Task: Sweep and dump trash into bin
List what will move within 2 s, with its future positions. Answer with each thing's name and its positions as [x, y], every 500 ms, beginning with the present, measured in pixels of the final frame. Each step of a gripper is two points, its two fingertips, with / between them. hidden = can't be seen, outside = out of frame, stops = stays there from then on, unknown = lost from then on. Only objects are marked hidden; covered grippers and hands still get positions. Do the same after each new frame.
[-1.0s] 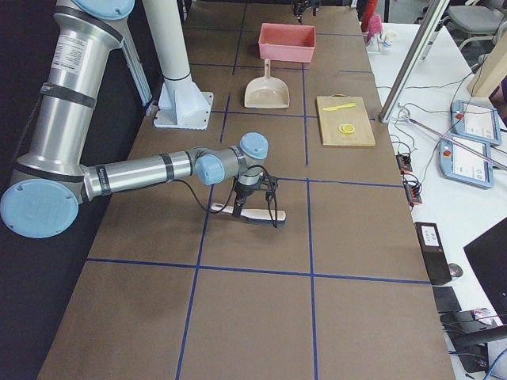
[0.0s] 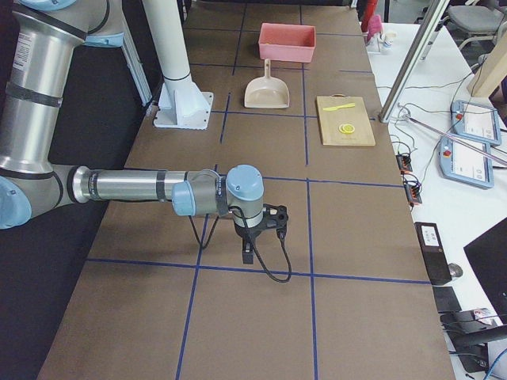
robot's right gripper: [252, 233]/[250, 260] [261, 231]/[260, 257] [265, 233]/[264, 259] stops

